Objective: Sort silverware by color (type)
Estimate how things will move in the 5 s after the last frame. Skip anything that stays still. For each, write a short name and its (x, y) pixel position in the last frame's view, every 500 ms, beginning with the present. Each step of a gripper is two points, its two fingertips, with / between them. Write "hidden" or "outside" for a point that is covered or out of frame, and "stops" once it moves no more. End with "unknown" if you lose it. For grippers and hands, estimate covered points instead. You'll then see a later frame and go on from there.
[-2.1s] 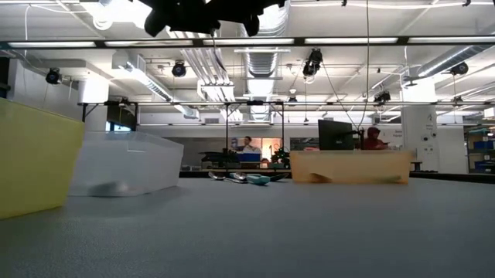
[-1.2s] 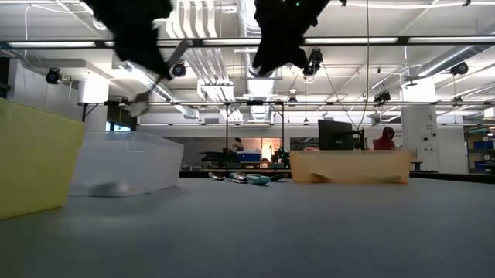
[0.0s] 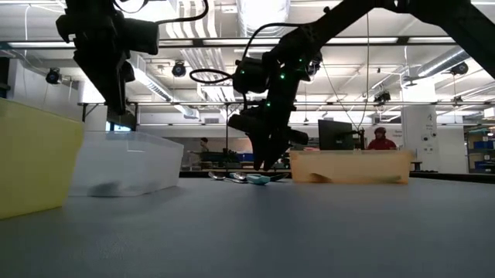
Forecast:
teal-handled spoon: (251, 178) (253, 178) (254, 178) (253, 178) (257, 160) (289, 140) (326, 134) hidden hidden hidden hidden
robot's left gripper: (121, 115)/(117, 112) (121, 116)/(117, 113) (122, 115)/(119, 112) (122, 115)/(118, 112) (124, 115)/(120, 112) (125, 115)/(121, 112) (122, 118)/(119, 115) (130, 116)/(127, 113) (138, 117)/(135, 115) (141, 121)/(139, 119) (141, 121)/(139, 119)
robot's right gripper: (258, 170)/(265, 171) (249, 167)/(256, 168) (249, 169)/(256, 170) (253, 193)/(259, 192) (252, 164)/(254, 164) (296, 134)/(298, 133) (337, 140)/(338, 139) (344, 148)/(346, 145) (263, 126)/(270, 127) (263, 153)/(268, 154) (294, 158)/(296, 158)

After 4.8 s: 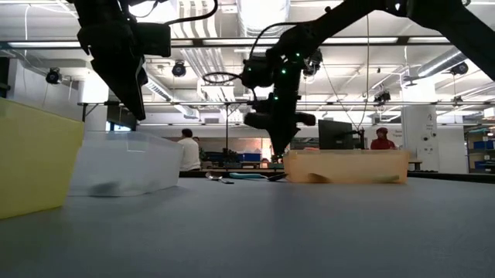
orange plastic bin: (346, 167) (369, 166) (377, 166) stops
teal-handled spoon: (259, 177) (259, 177) (259, 177) (259, 177) (259, 177) (256, 176) (264, 162) (297, 132) (348, 130) hidden hidden
robot's left gripper: (141, 121)/(139, 119) (142, 121)/(140, 118) (142, 121)/(140, 118) (141, 120)/(140, 118) (142, 120)/(140, 118) (141, 120)/(140, 118) (138, 121)/(136, 119) (134, 121)/(131, 119) (130, 120)/(126, 118) (136, 119)/(133, 117) (135, 122)/(134, 121)
robot's right gripper: (281, 157)/(283, 156) (311, 158)/(313, 158) (265, 148)/(267, 148) (255, 165)/(260, 165) (259, 182)/(266, 181) (263, 189)/(264, 189) (264, 163)/(264, 163) (315, 132)/(315, 132) (370, 134)/(370, 134) (360, 148)/(364, 147) (357, 145)/(360, 144)

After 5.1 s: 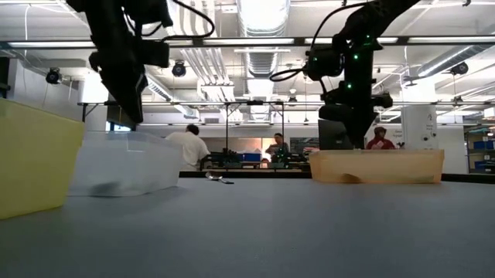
teal-handled spoon: hidden hidden hidden hidden hidden hidden (188, 115) (207, 98) (229, 82) (238, 78) (253, 75)
robot's left gripper: (139, 123)/(137, 122) (143, 144)/(138, 144) (130, 173)/(124, 174) (137, 179)/(133, 181) (131, 177)/(130, 178) (153, 154)/(153, 154) (202, 107)/(203, 106) (225, 79)/(226, 78) (234, 77)/(234, 75) (244, 70)/(244, 69) (257, 68)/(258, 66)
robot's right gripper: (356, 145)/(360, 144) (350, 144)/(353, 143) (342, 143)/(345, 142) (342, 143)/(345, 142) (342, 143)/(345, 143) (330, 138)/(334, 137) (266, 98)/(270, 101) (254, 78)/(256, 81) (247, 63)/(249, 68) stops

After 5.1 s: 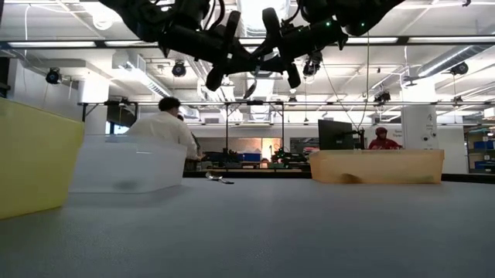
teal-handled spoon: (256, 74) (254, 76) (282, 97) (336, 117) (371, 134) hidden hidden hidden hidden hidden hidden
robot's left gripper: (260, 66)/(261, 64) (258, 66)/(259, 65) (248, 76)/(254, 68) (235, 87)/(240, 82) (210, 109)/(214, 107) (170, 151)/(164, 152) (164, 177)/(158, 180) (165, 177)/(163, 178) (182, 165)/(182, 165) (151, 167)/(150, 167) (146, 169)/(141, 169)
robot's right gripper: (248, 65)/(252, 71) (251, 69)/(253, 72) (274, 95)/(275, 96) (318, 113)/(319, 113) (355, 131)/(358, 130) (354, 132)/(359, 128) (347, 130)/(351, 126) (346, 130)/(350, 125) (340, 128)/(344, 124) stops

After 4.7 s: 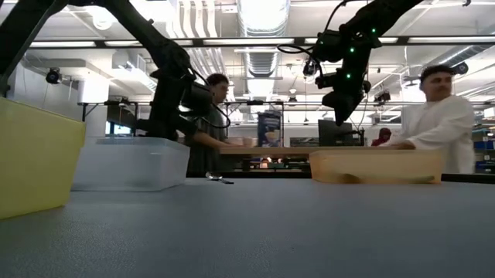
robot's left gripper: (150, 167)/(148, 167) (141, 172)/(136, 173) (149, 174)/(145, 175) (151, 175)/(151, 176) (182, 157)/(182, 157) (171, 164)/(171, 164) (161, 176)/(162, 178) (161, 179)/(161, 179) (166, 176)/(167, 176) (204, 149)/(205, 149) (254, 90)/(255, 87)
robot's right gripper: (340, 128)/(345, 124) (340, 128)/(346, 124) (340, 128)/(345, 124) (340, 128)/(345, 124) (340, 128)/(346, 125) (340, 128)/(346, 125) (340, 128)/(346, 125) (340, 128)/(346, 125) (340, 128)/(346, 125) (326, 129)/(336, 130) (284, 114)/(292, 122)

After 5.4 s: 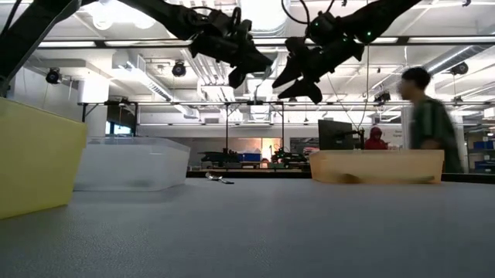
clear plastic bin: (126, 164) (126, 164) (126, 164) (126, 164) (126, 164) (126, 164) (126, 164) (127, 163) (133, 158) (139, 153) (148, 162)
teal-handled spoon: (263, 80) (271, 80) (277, 80) (282, 80) (297, 87) (349, 103) hidden hidden hidden hidden hidden
robot's left gripper: (271, 66)/(272, 63) (274, 66)/(275, 64) (278, 67)/(280, 65) (282, 64)/(284, 62) (282, 67)/(289, 55) (267, 90)/(276, 80) (231, 114)/(236, 106) (168, 146)/(170, 143) (132, 171)/(130, 171) (129, 177)/(128, 180) (131, 177)/(132, 179)
robot's right gripper: (274, 90)/(279, 99) (274, 75)/(279, 84) (275, 77)/(281, 85) (277, 79)/(280, 83) (284, 82)/(285, 83) (351, 112)/(352, 112) (372, 149)/(372, 150) (367, 152)/(370, 151) (353, 148)/(356, 147) (346, 146)/(349, 145) (346, 146)/(350, 145)

